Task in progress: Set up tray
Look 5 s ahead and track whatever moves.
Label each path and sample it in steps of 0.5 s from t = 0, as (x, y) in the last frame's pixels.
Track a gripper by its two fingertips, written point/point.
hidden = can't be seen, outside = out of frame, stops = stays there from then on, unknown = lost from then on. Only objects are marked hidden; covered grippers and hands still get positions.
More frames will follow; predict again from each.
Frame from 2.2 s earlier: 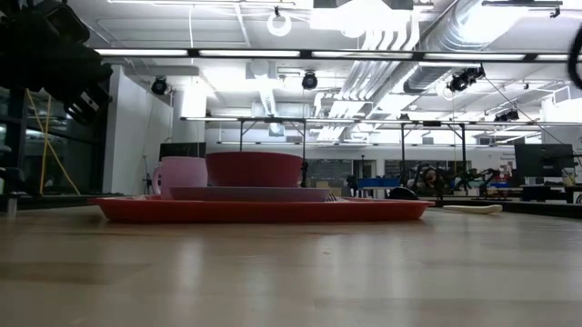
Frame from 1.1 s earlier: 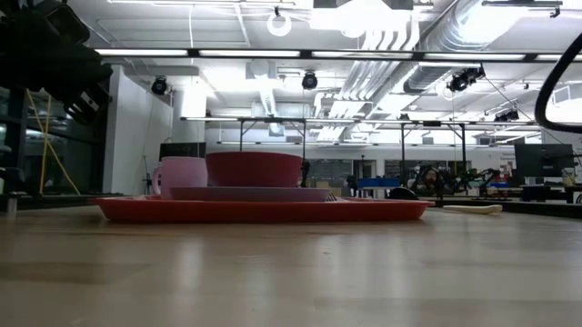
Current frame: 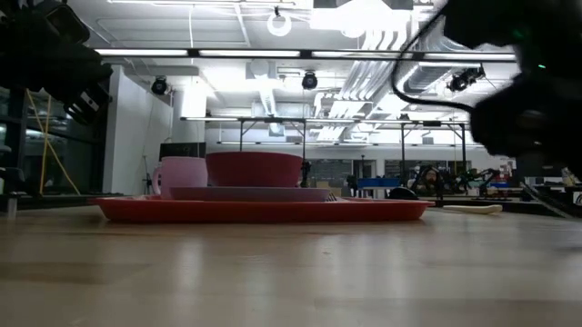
metal spoon: (566, 208) (491, 164) (407, 152) (345, 153) (332, 175) (326, 179) (326, 186) hidden hidden hidden hidden
robot's right gripper: outside (471, 164)/(471, 164) (393, 148)/(393, 148) (338, 150)/(338, 150) (327, 174)/(327, 174) (322, 175)/(322, 175) (323, 192)/(323, 192) (324, 204)/(324, 204) (321, 204)/(321, 204) (323, 197)/(328, 199) (328, 168)/(333, 170)

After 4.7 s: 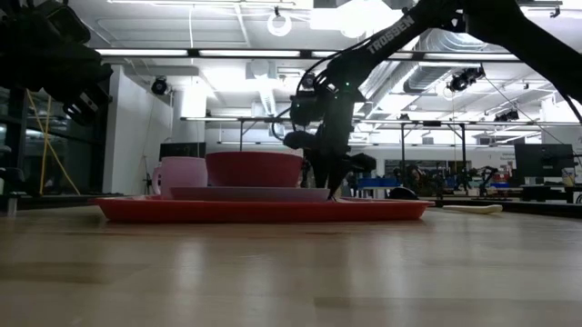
cream plastic knife: (468, 209) (468, 209) (468, 209) (468, 209) (468, 209) (468, 209) (468, 209) (468, 209) (468, 208) (454, 197) (429, 178)
robot's left gripper: (109, 72)/(94, 54) (104, 71)/(87, 52) (100, 70)/(83, 50) (101, 70)/(83, 50) (101, 70)/(84, 50) (101, 70)/(84, 50) (104, 72)/(88, 52) stops
robot's right gripper: (321, 194)/(327, 196) (360, 153)/(364, 153) (396, 143)/(399, 143) (448, 167)/(453, 166) (439, 187)/(444, 186) (447, 200)/(452, 199) (444, 205)/(449, 204) (448, 215)/(452, 214) (452, 215)/(452, 215) (437, 190)/(437, 190) (410, 162)/(410, 162)

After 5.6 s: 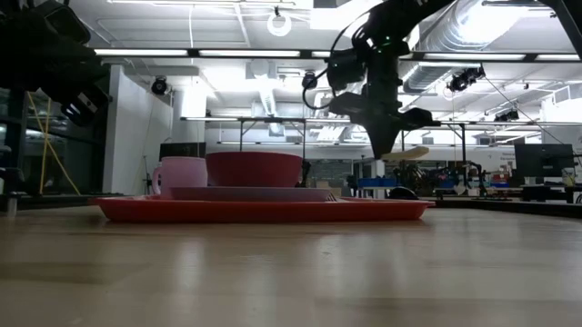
cream plastic knife: (399, 155) (386, 173) (379, 190) (381, 200) hidden hidden hidden hidden hidden hidden hidden
robot's left gripper: (104, 72)/(88, 52) (104, 72)/(88, 52) (104, 72)/(88, 52) (104, 72)/(88, 52) (104, 72)/(88, 52) (104, 72)/(88, 52) (104, 71)/(87, 52) (97, 68)/(78, 47) (100, 57)/(79, 38) (108, 52)/(89, 34) (124, 58)/(109, 43)
robot's right gripper: (382, 159)/(382, 160) (372, 166)/(372, 167) (366, 193)/(367, 193) (367, 208)/(368, 208) (364, 208)/(370, 209) (358, 189)/(367, 190) (352, 137)/(359, 138) (399, 80)/(405, 80) (411, 81)/(415, 87) (422, 111)/(425, 118) (436, 103)/(437, 112)

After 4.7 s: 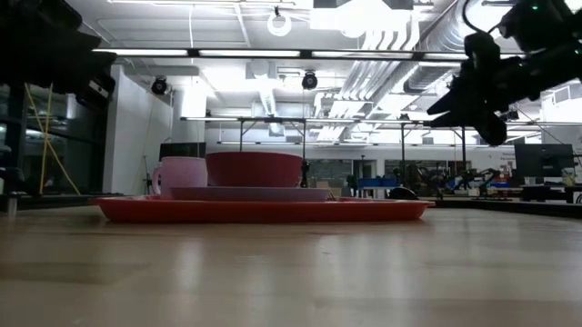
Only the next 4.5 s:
robot's left gripper: (112, 54)/(93, 37) (125, 58)/(110, 44) (132, 68)/(119, 56) (140, 85)/(131, 75) stops
robot's right gripper: (426, 114)/(428, 122) (443, 93)/(443, 102) (444, 107)/(444, 115) stops

